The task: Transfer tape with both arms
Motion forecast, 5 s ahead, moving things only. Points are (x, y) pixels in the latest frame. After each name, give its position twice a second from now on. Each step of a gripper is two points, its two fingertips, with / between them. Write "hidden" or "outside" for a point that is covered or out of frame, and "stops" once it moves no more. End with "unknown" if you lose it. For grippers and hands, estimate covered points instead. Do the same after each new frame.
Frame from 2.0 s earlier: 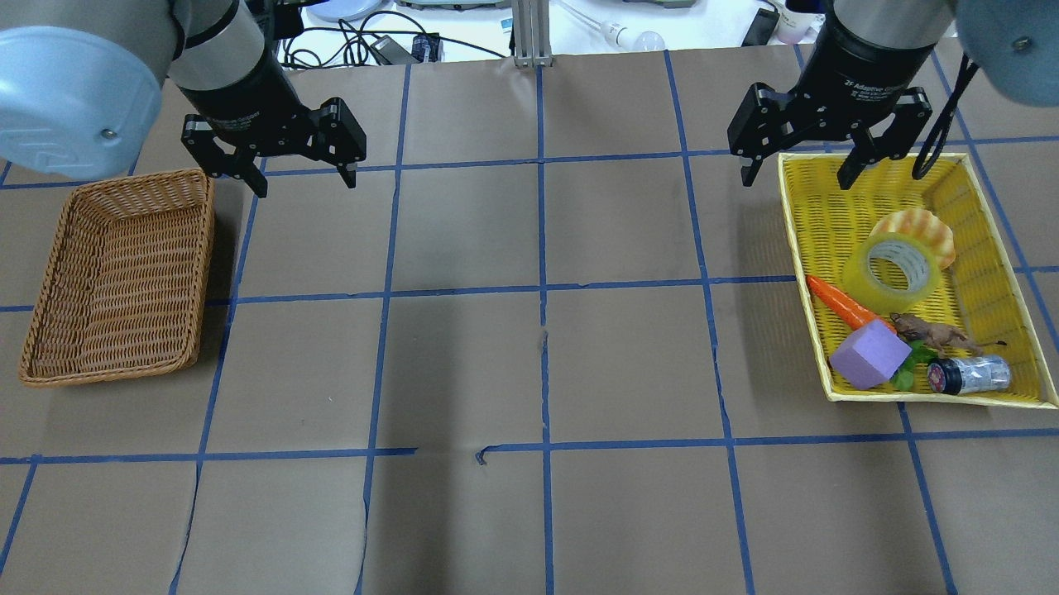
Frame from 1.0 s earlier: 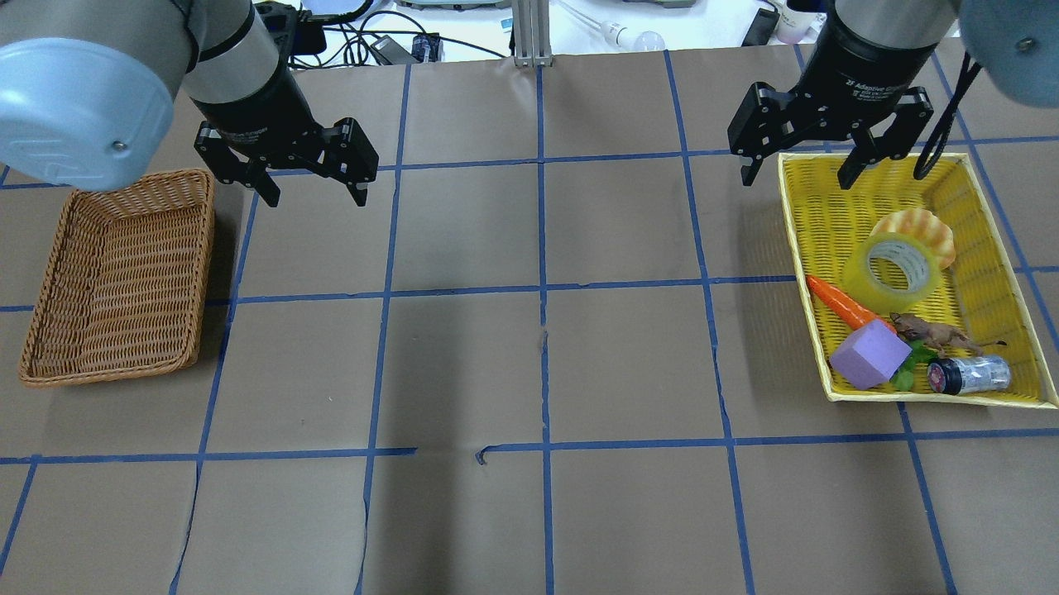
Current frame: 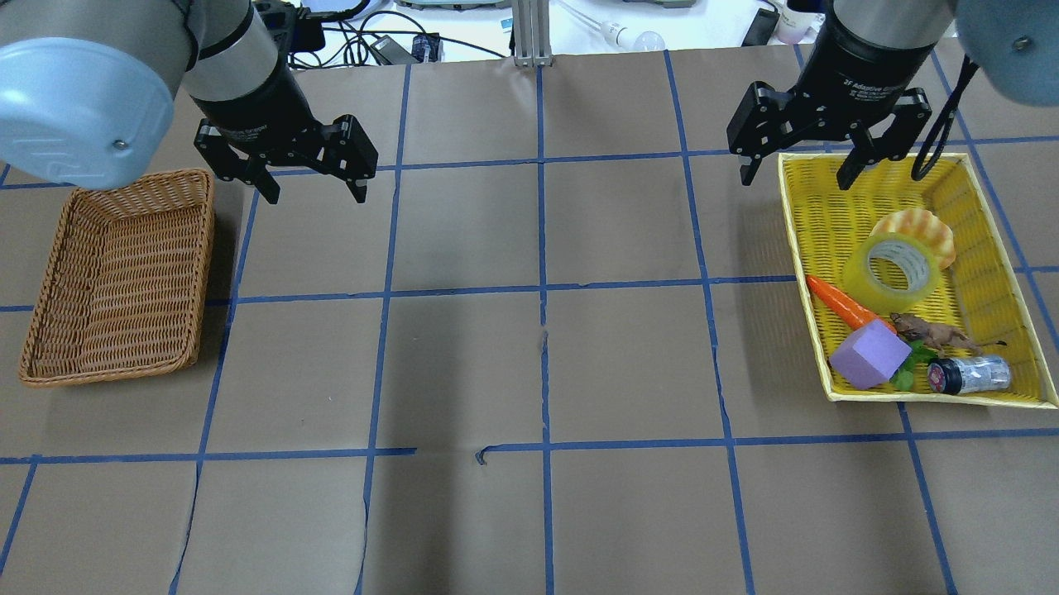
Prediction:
yellow tape roll: (892, 273) (892, 273) (892, 273) (892, 273) (892, 273) (893, 273) (905, 254) (927, 215) (794, 202) (619, 263) (532, 332)
robot's right gripper: (747, 179)/(836, 184) (749, 178)/(837, 185) (820, 155)/(901, 173) (855, 196)/(919, 225) (844, 230)/(902, 260) (841, 248)/(887, 271) (870, 239)/(883, 245) (885, 193)/(899, 199) (745, 177)/(759, 184) (584, 235)/(596, 244) (504, 302)/(513, 312)

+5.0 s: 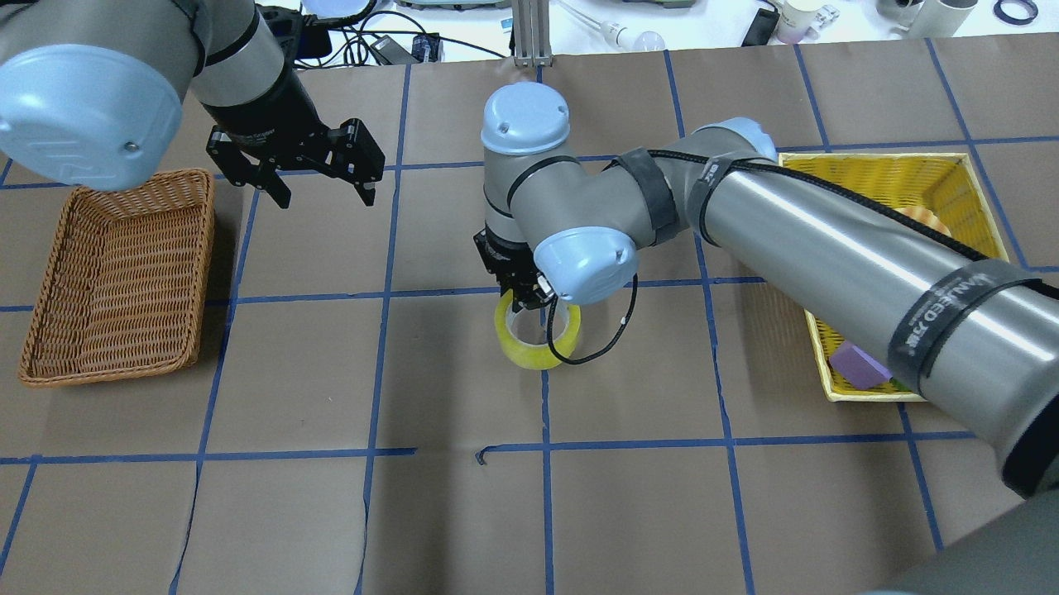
yellow tape roll: (538, 327) (505, 357) (503, 357) (503, 357) (503, 357) (502, 354) (497, 344) (493, 335) (404, 310) (283, 280) (170, 277)
robot's left gripper: (290, 201)/(368, 198) (291, 202)/(368, 199) (293, 205)/(370, 202) (324, 238)/(399, 232) (412, 296)/(480, 291) (429, 361)/(491, 358) (443, 366)/(500, 365) (461, 348)/(479, 347) (399, 291)/(413, 290) (263, 247)/(277, 247) (123, 271)/(136, 273)
robot's right gripper: (510, 296)/(520, 306) (478, 326)/(487, 337) (486, 251)/(529, 292) (628, 186)/(691, 212) (726, 182)/(800, 196) (756, 170)/(835, 169) (761, 169)/(841, 162) (763, 170)/(843, 161) (762, 174)/(842, 166) (762, 175)/(842, 166) (772, 184)/(853, 167)

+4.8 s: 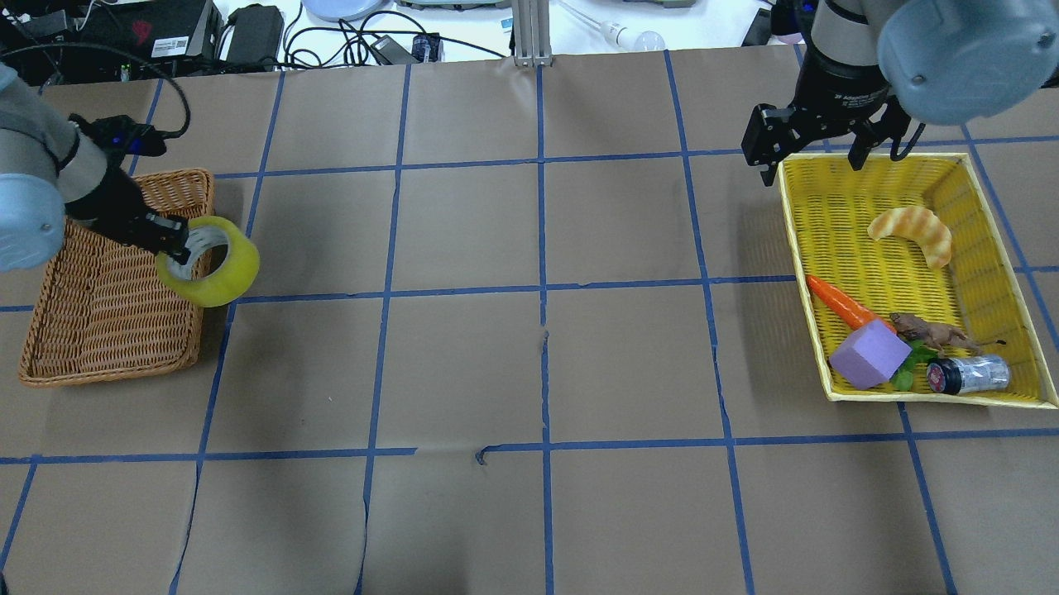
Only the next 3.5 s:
yellow tape roll: (209, 261) (123, 296) (123, 301) stops
robot's left gripper: (172, 256)/(185, 257) (83, 295)/(96, 297) (85, 309)/(97, 310) (74, 275)/(112, 278) (104, 186)/(165, 195) (169, 179)/(237, 178) (205, 176)/(284, 175) (252, 178)/(334, 179)
robot's right gripper: (768, 180)/(849, 166) (774, 193)/(857, 174) (756, 200)/(838, 184) stops

